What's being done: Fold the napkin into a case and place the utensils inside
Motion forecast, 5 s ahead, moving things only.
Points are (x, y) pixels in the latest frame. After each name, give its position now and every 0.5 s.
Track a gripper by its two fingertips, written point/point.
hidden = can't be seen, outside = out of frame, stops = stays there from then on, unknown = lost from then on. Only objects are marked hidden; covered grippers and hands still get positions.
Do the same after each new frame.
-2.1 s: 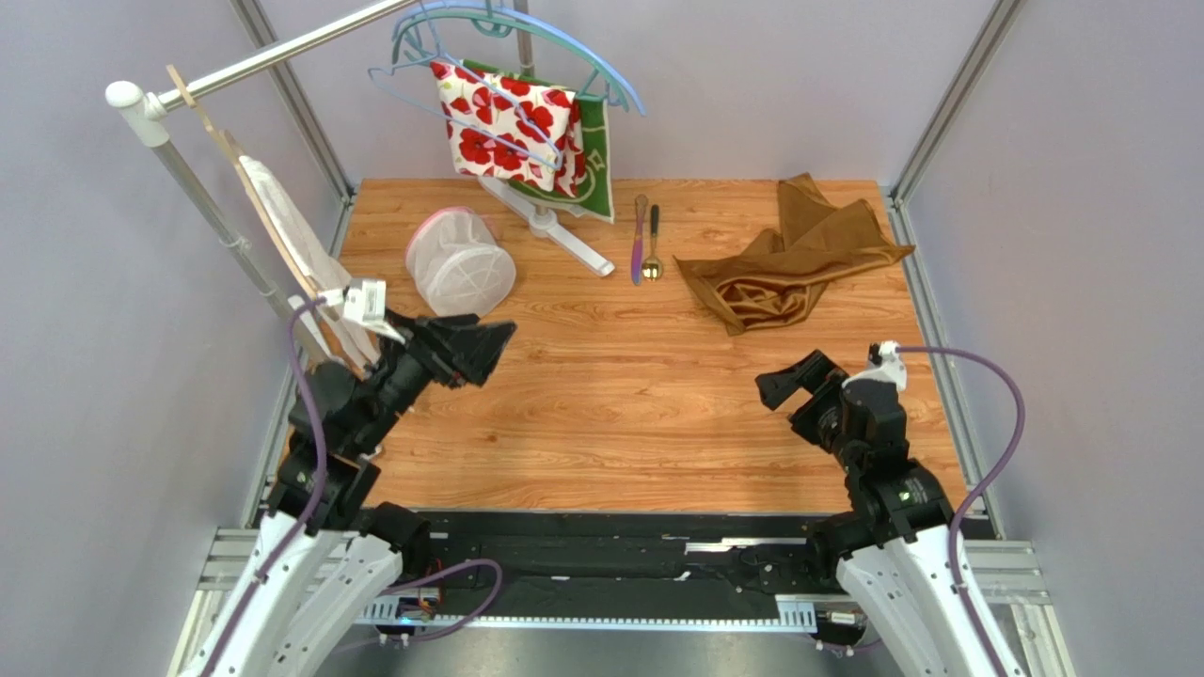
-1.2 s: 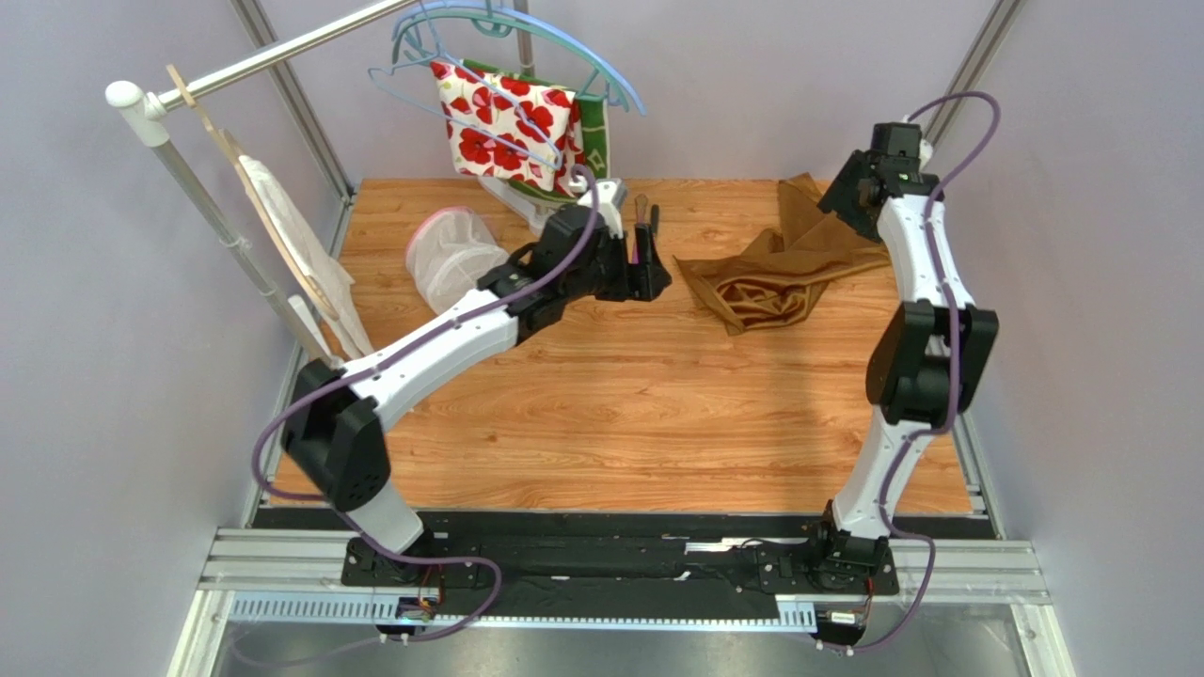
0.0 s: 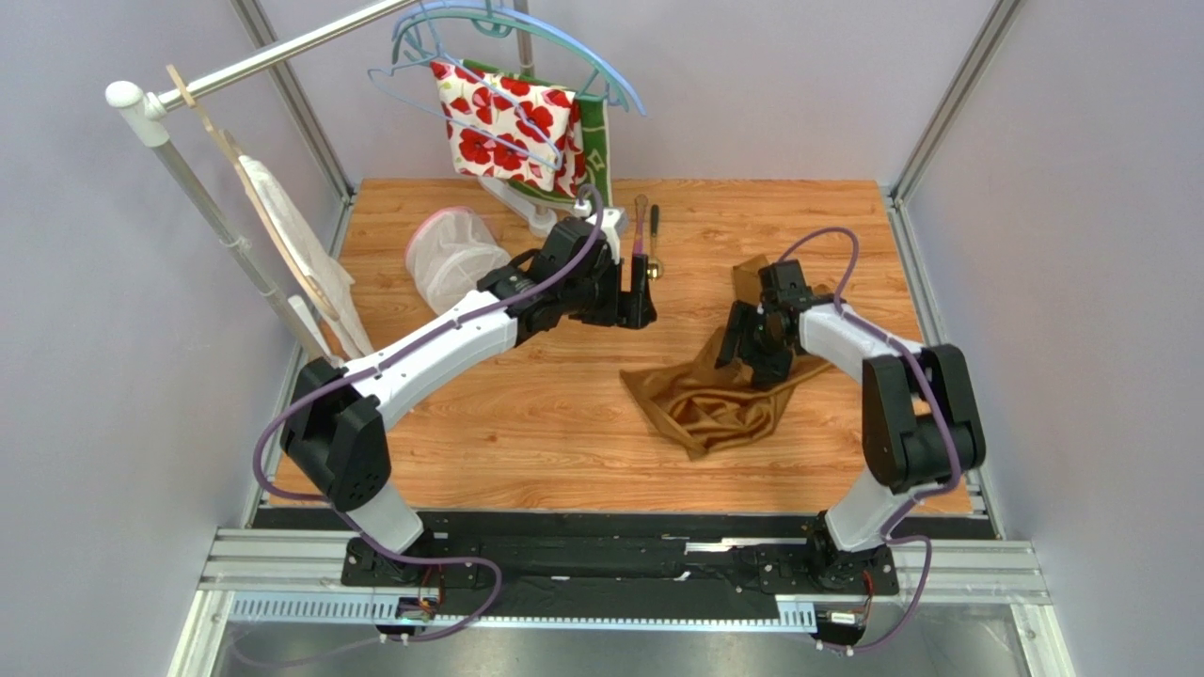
brown cloth napkin: (737, 376) (764, 391) (764, 391) (764, 390) (762, 383) (764, 382) (764, 382) (762, 373) (774, 276) (629, 248) (652, 233)
robot's left gripper: (612, 310)/(653, 314) (596, 363)/(625, 359) (626, 427)/(644, 417) (644, 419)/(644, 419) (637, 396)/(637, 396) (643, 389)/(643, 389) (645, 391)/(645, 391) (647, 374)/(647, 374) (576, 266)/(576, 266) (464, 204)/(464, 204) (548, 189)/(548, 189)
robot's right gripper: (719, 365)/(754, 378) (778, 312)/(826, 335) (790, 330)/(837, 354) (796, 336)/(842, 361) (851, 346)/(879, 367) (878, 337)/(895, 353) (879, 356)/(894, 372) (893, 336)/(894, 337) (959, 137)/(959, 137) (789, 21)/(789, 21) (810, 59)/(810, 59)

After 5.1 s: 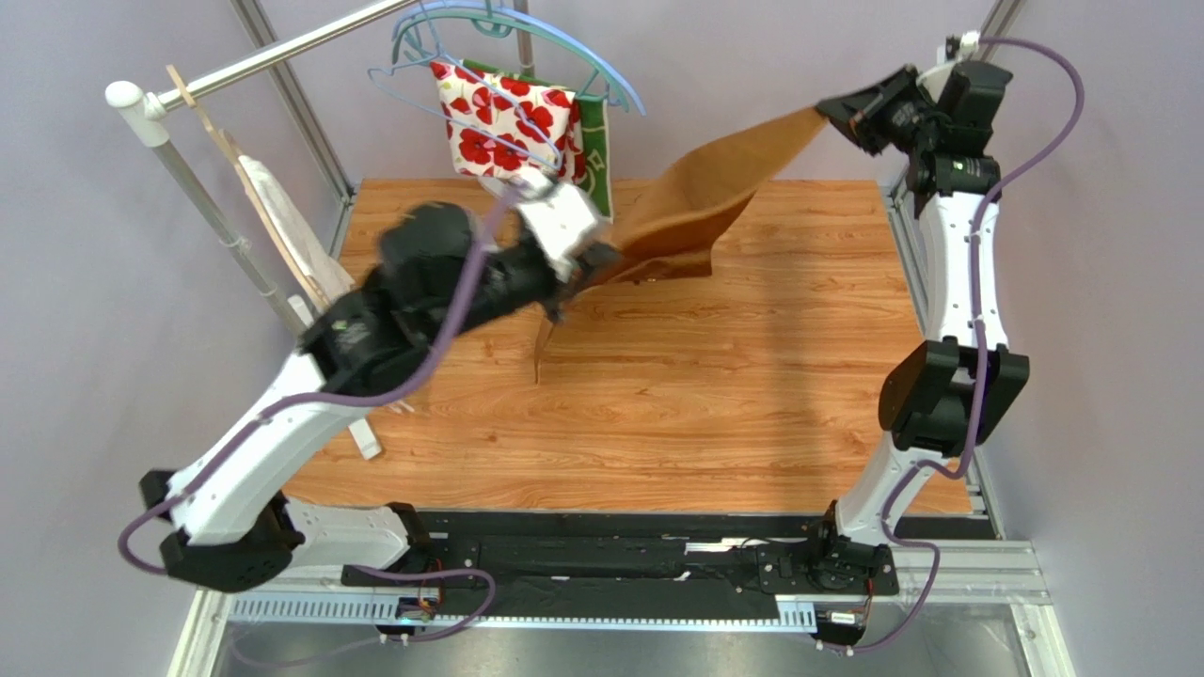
brown cloth napkin: (662, 229) (739, 356) (748, 360) (655, 281) (576, 213) (669, 289) (736, 362) (746, 370) (759, 370) (757, 363) (756, 342)
robot's left gripper: (625, 256)/(625, 256) (769, 480)/(769, 480) (759, 456)/(759, 456) (545, 234)/(545, 234) (518, 207)/(518, 207) (759, 440)/(759, 440) (806, 489)/(806, 489) (780, 464)/(796, 496) (675, 377)/(684, 380) (671, 381)/(683, 383) (673, 351)/(686, 351)
robot's right gripper: (823, 105)/(823, 105) (886, 262)/(886, 262) (851, 204)/(851, 204) (686, 58)/(687, 58) (726, 42)/(726, 42) (836, 224)/(836, 224) (850, 266)/(851, 267) (892, 292)/(924, 313) (795, 267)/(829, 279) (758, 292)/(789, 303) (748, 240)/(777, 253)

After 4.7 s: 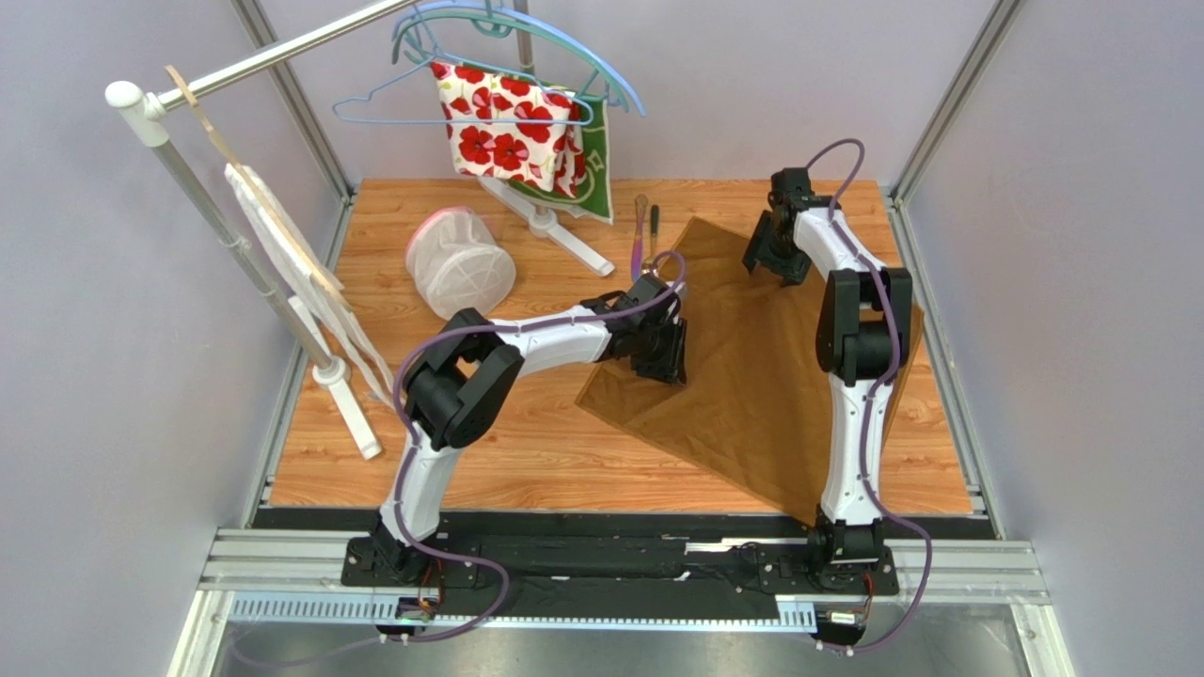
brown cloth napkin: (756, 359) (756, 326) stops
robot's left gripper: (671, 379)/(684, 380) (672, 336)/(692, 335) (641, 339)/(666, 341) (603, 365)/(627, 368) (592, 368)/(615, 371) (591, 370)/(615, 373) (579, 359)/(603, 361) (578, 351)/(610, 351) (571, 356)/(598, 355) (577, 367)/(602, 365) (580, 374)/(602, 372)
robot's right gripper: (756, 273)/(787, 285) (747, 237)/(778, 251) (803, 278)/(852, 306) (836, 441)/(857, 468) (849, 459)/(861, 480) (848, 465)/(859, 488) (843, 463)/(844, 465) (858, 452)/(858, 452) stops

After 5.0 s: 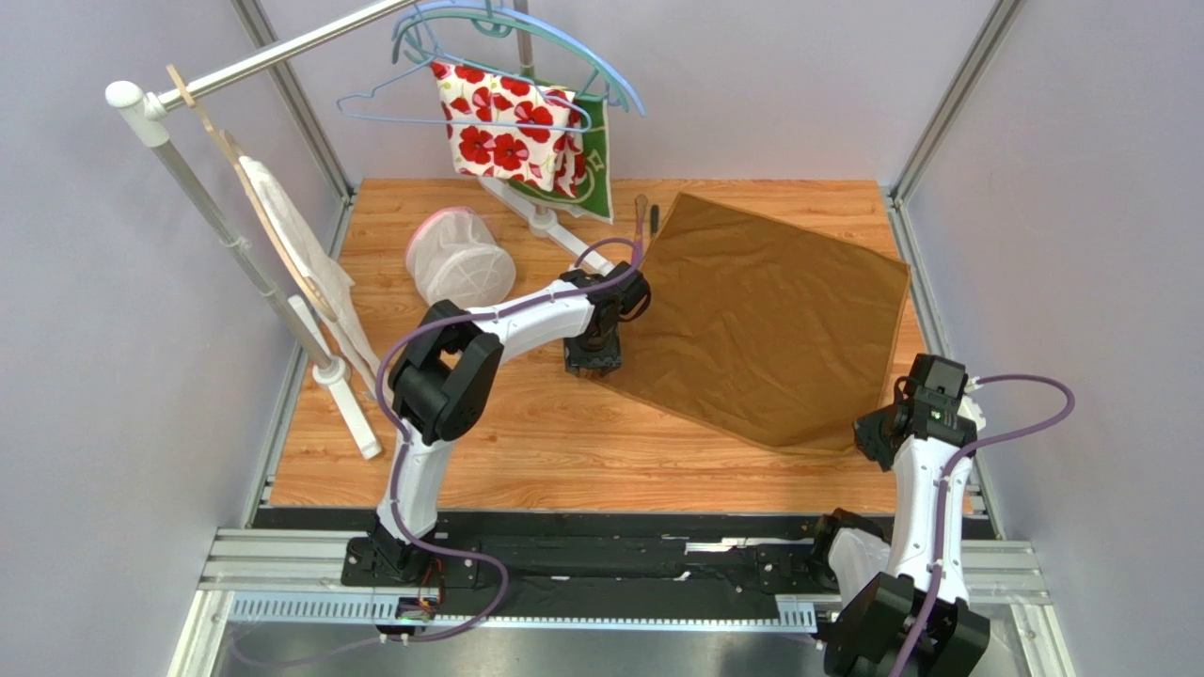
brown cloth napkin: (756, 325) (758, 323) (774, 324) (794, 380) (708, 404) (725, 352) (721, 302) (720, 326) (719, 331) stops
robot's left gripper: (579, 374)/(602, 372) (593, 371)/(593, 371) (609, 319)/(609, 319) (541, 262)/(541, 262) (576, 197)/(576, 197) (621, 195)/(621, 195) (619, 186)/(619, 186) (601, 240)/(601, 240) (592, 291)/(592, 291) (594, 321)/(594, 321) (587, 336)/(587, 336)
robot's right gripper: (860, 443)/(861, 443) (861, 445)/(861, 446) (913, 390)/(914, 390) (1010, 383)/(1011, 384) (959, 329)/(959, 330) (893, 248)/(893, 249) (851, 234)/(851, 235) (857, 280)/(857, 280) (853, 320)/(853, 321) (856, 350)/(857, 350) (853, 371)/(854, 371)

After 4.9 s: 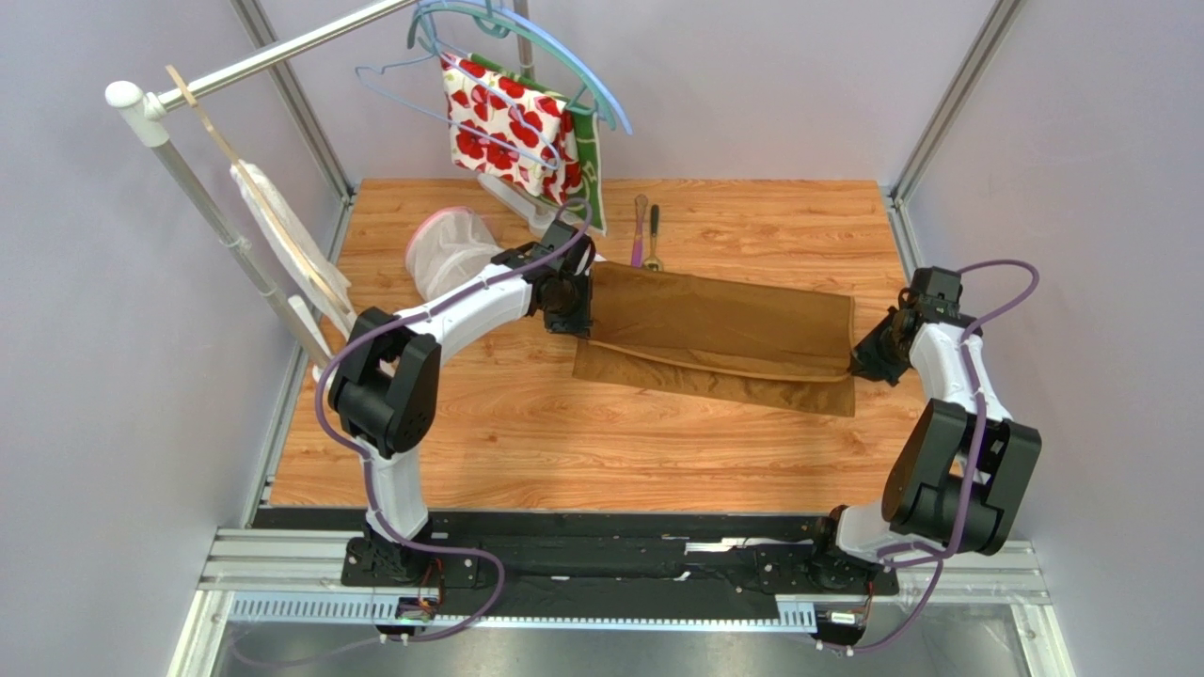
brown cloth napkin: (719, 338) (719, 338) (719, 339) (719, 340) (718, 340) (715, 340) (716, 344) (710, 368) (705, 384) stops
robot's left gripper: (588, 335)/(588, 335) (583, 347)/(583, 347) (581, 356)/(581, 356) (581, 362)/(581, 362) (577, 363)/(585, 363) (586, 340)/(592, 340) (588, 372)/(588, 372) (587, 409)/(587, 409) (590, 351)/(597, 350) (601, 330)/(601, 330) (565, 317)/(597, 307)
robot's right gripper: (854, 370)/(854, 370) (851, 385)/(851, 385) (845, 397)/(846, 397) (844, 397)/(845, 398) (838, 390)/(851, 404) (841, 355)/(868, 379) (840, 392)/(842, 394) (849, 422)/(851, 424) (839, 350)/(864, 376) (807, 316)/(815, 328) (794, 299)/(816, 334)

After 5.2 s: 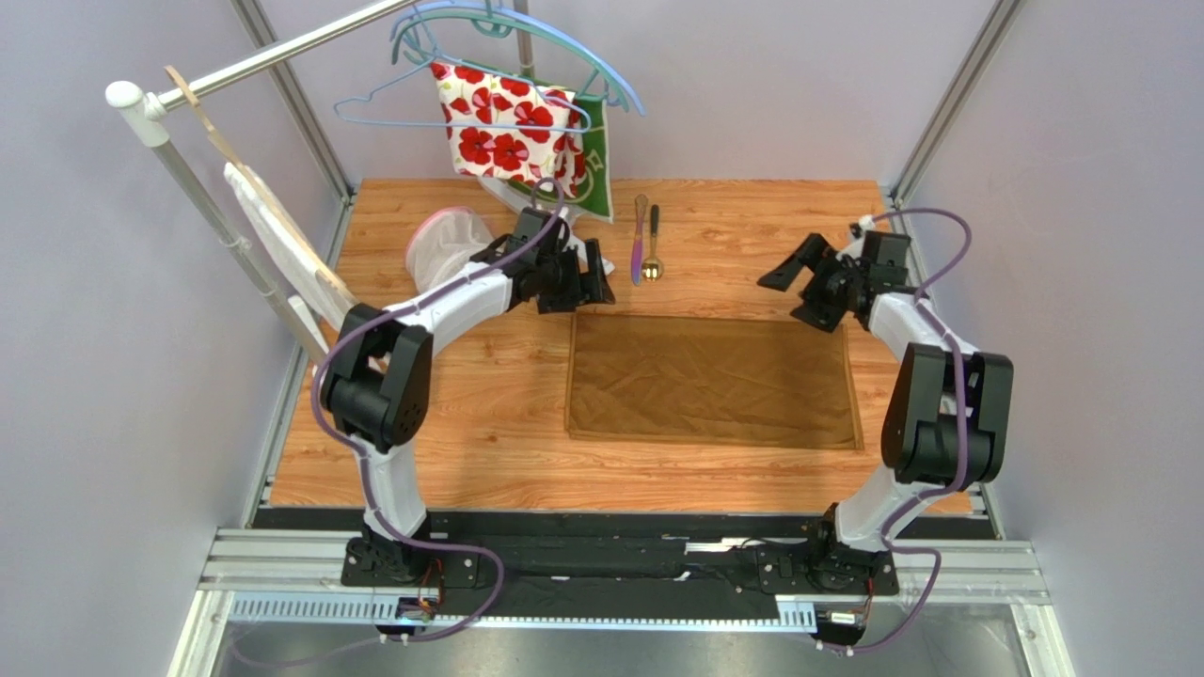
robot's left gripper: (577, 308)/(614, 300) (659, 307)/(670, 302) (646, 314)/(657, 307) (634, 309)/(646, 301) (659, 317)/(681, 313) (653, 327)/(674, 326) (647, 344)/(668, 343) (656, 345)/(679, 343) (706, 349)/(719, 346) (729, 360)/(741, 356) (708, 365)/(721, 361)
robot's right gripper: (761, 282)/(792, 310) (706, 276)/(731, 302) (698, 286)/(718, 311) (749, 282)/(764, 311) (811, 297)/(844, 330) (817, 370)/(858, 389) (824, 384)/(841, 390) (831, 379)/(832, 380) (842, 367)/(842, 367) (832, 343)/(833, 343) (769, 323)/(770, 323)

